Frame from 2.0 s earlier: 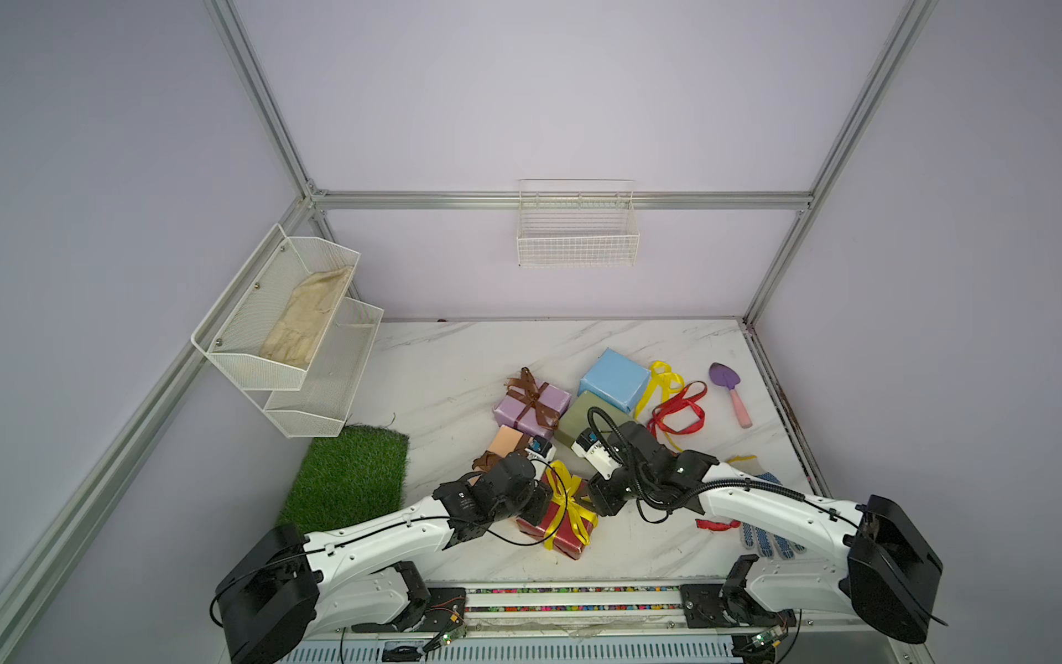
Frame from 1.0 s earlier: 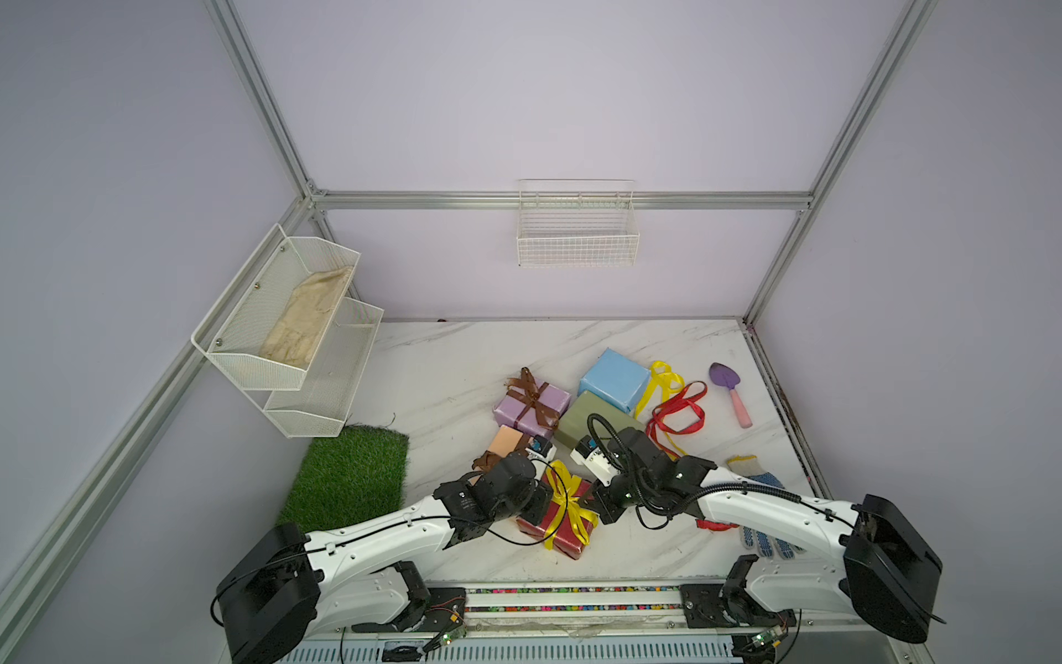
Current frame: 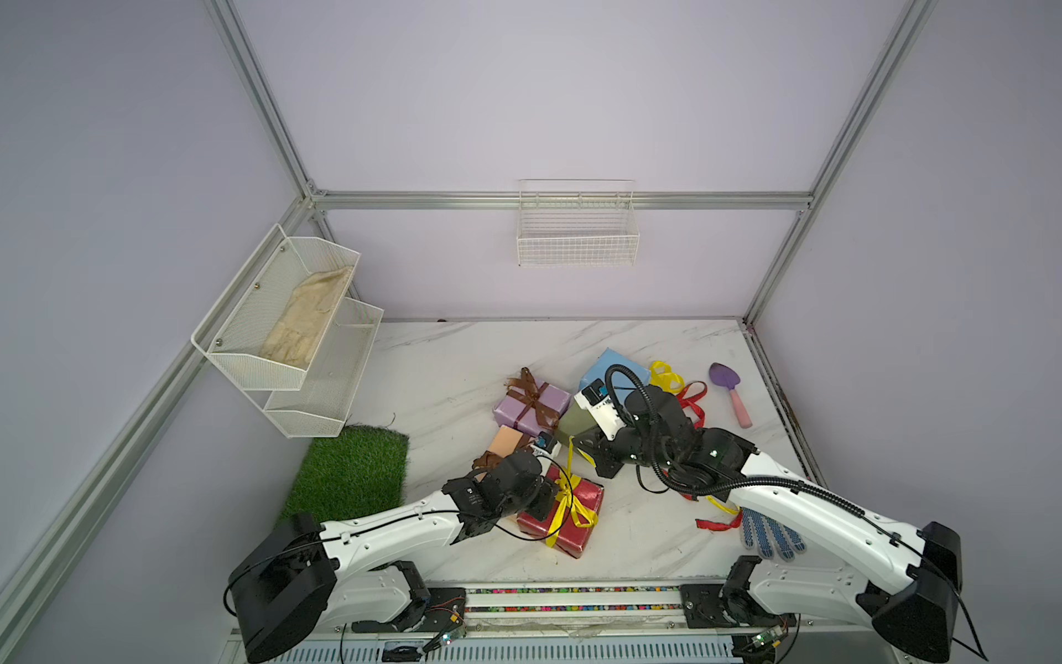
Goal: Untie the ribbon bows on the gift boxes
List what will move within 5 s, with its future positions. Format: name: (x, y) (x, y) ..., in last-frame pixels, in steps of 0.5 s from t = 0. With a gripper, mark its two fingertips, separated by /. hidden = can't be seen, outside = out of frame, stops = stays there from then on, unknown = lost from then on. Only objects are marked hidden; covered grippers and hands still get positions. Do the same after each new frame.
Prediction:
robot's left gripper: (554, 486)/(554, 486) (554, 485)/(554, 485) (554, 485)/(554, 485) (546, 483)/(551, 486) (553, 463)/(564, 469) (549, 469)/(566, 479) (552, 472)/(568, 480) (559, 471)/(570, 477) (569, 468)/(572, 470) (566, 469)/(566, 469) (566, 436)/(566, 436)
robot's right gripper: (574, 442)/(574, 442) (583, 417)/(583, 417) (595, 406)/(595, 406) (609, 450)/(609, 450) (641, 472)/(641, 472) (616, 479)/(638, 472) (591, 488)/(609, 481) (595, 491)/(611, 485) (596, 493)/(612, 488) stops

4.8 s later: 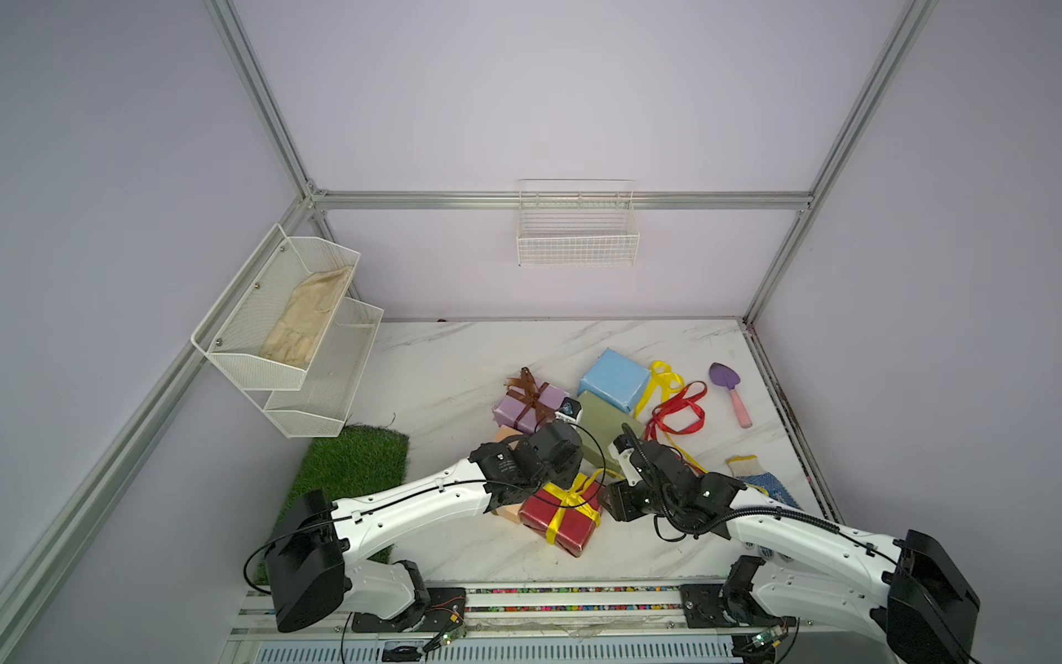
yellow ribbon: (568, 501) (564, 498) (561, 493) (559, 493) (556, 492) stops
robot's left gripper: (568, 449)/(568, 449) (551, 419)/(551, 419) (518, 397)/(518, 397) (506, 407)/(523, 411) (527, 440)/(546, 448) (548, 490)/(568, 505) (552, 502)/(568, 514) (559, 500)/(571, 508) (565, 501)/(567, 503) (561, 484)/(561, 484) (541, 494)/(542, 494)

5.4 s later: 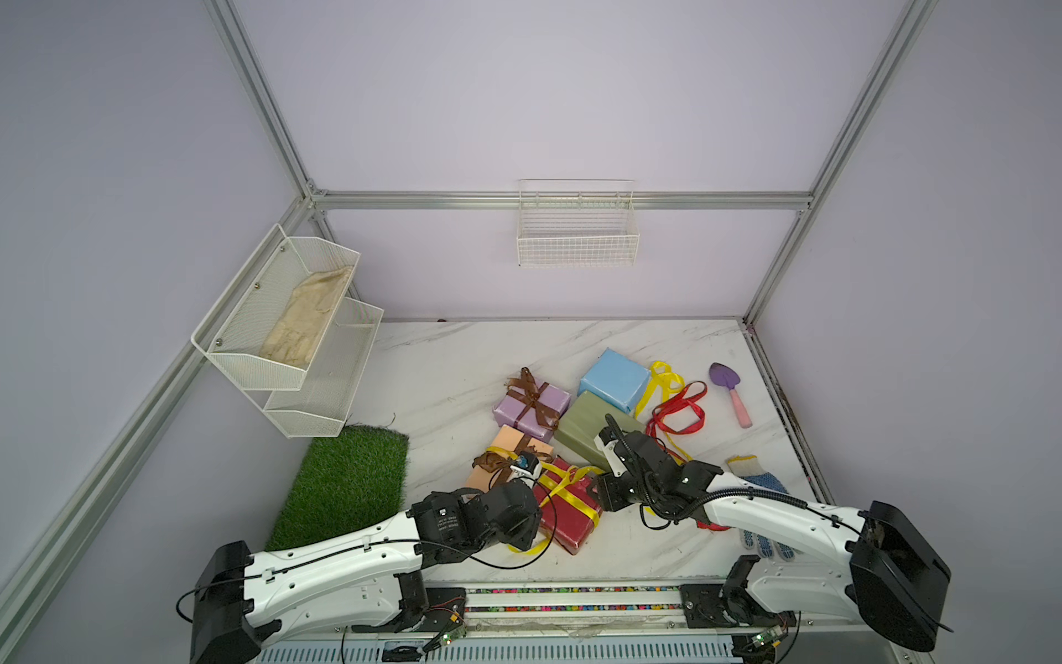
robot's left gripper: (526, 508)/(541, 516) (543, 475)/(569, 492) (549, 471)/(569, 485) (559, 475)/(571, 484) (565, 481)/(569, 484) (547, 455)/(548, 455) (481, 463)/(481, 463) (473, 474)/(483, 475) (518, 473)/(538, 481) stops
robot's right gripper: (589, 490)/(606, 483) (589, 489)/(605, 483) (590, 489)/(606, 483) (590, 490)/(606, 484) (590, 490)/(606, 484) (590, 490)/(606, 484) (588, 490)/(604, 483) (588, 485)/(605, 478) (582, 476)/(598, 467) (573, 490)/(587, 480) (565, 496)/(579, 485)

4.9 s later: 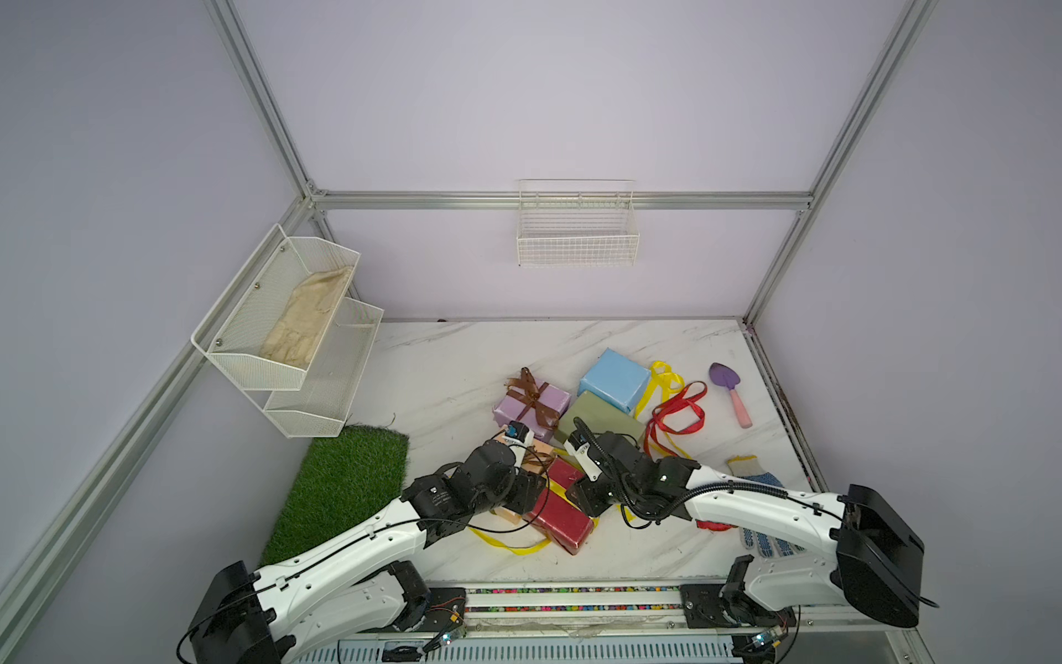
red gift box: (561, 506) (561, 506) (559, 506) (560, 505) (564, 498) (568, 491) stops
yellow ribbon: (539, 513) (539, 513) (538, 513) (540, 511) (550, 500) (560, 489) (570, 471) (578, 424) (578, 374) (598, 331) (609, 325)
robot's left gripper: (524, 474)/(545, 482) (519, 474)/(539, 481) (517, 475)/(537, 482) (521, 480)/(539, 486) (533, 484)/(544, 489) (538, 484)/(546, 488) (552, 484)/(555, 485) (556, 481)/(557, 482) (560, 478)/(561, 479) (563, 476)/(565, 477) (570, 472)/(571, 473)
robot's right gripper: (567, 496)/(581, 486) (562, 500)/(575, 488) (562, 503)/(571, 494) (564, 503)/(564, 503) (566, 471)/(566, 471) (563, 442)/(563, 442) (566, 419)/(566, 419) (572, 326)/(572, 326) (571, 254)/(571, 254) (631, 174)/(632, 174) (645, 131)/(645, 131)

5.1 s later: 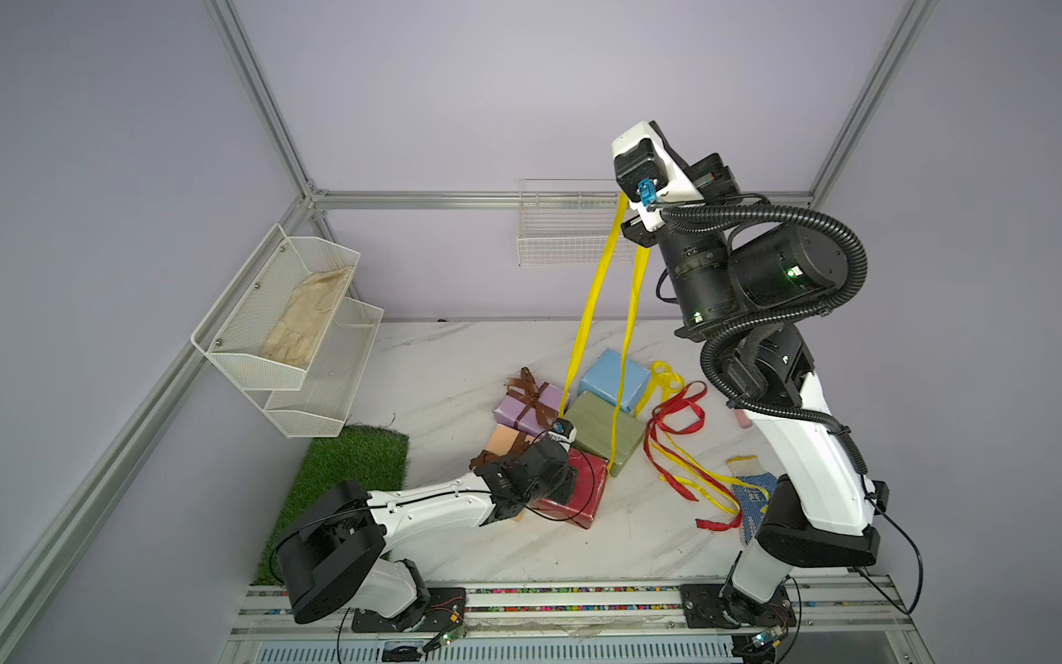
yellow ribbon: (611, 324) (673, 292) (667, 347) (685, 364) (663, 407) (655, 421) (661, 425) (661, 428) stops
robot's left gripper: (570, 472)/(571, 472) (572, 469)/(573, 470) (567, 469)/(569, 470) (548, 464)/(552, 465) (539, 461)/(543, 463) (542, 453)/(555, 460) (569, 427)/(582, 437) (573, 430)/(586, 440) (580, 429)/(592, 439) (574, 426)/(585, 434) (584, 434)/(584, 434)
robot's right gripper: (646, 128)/(646, 128) (760, 99)/(761, 99) (721, 186)/(721, 186) (800, 195)/(800, 195) (739, 309)/(740, 309) (701, 364)/(701, 364) (683, 379)/(683, 379) (673, 368)/(699, 374) (662, 391)/(685, 397) (649, 399)/(671, 404) (652, 401)/(674, 406)

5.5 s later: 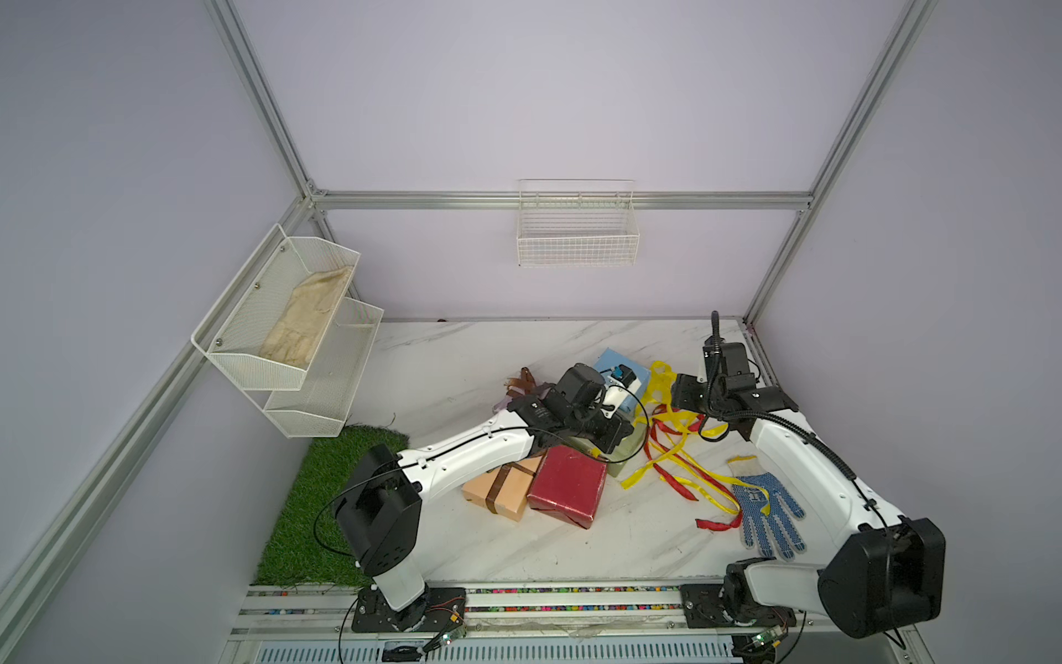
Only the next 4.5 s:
yellow ribbon: (664, 437) (672, 456) stops
robot's left gripper: (633, 431)/(634, 431) (670, 475)/(678, 482) (604, 428)/(627, 440) (499, 433)/(523, 437) (475, 452)/(496, 450) (475, 452)/(493, 449) (481, 454)/(492, 452) stops
robot's right gripper: (673, 388)/(699, 394) (694, 381)/(723, 388) (647, 399)/(669, 399) (557, 451)/(571, 443) (527, 459)/(537, 453) (523, 454)/(531, 449) (520, 435)/(526, 432) (533, 439)/(546, 431) (533, 443)/(543, 437) (539, 446)/(540, 446)

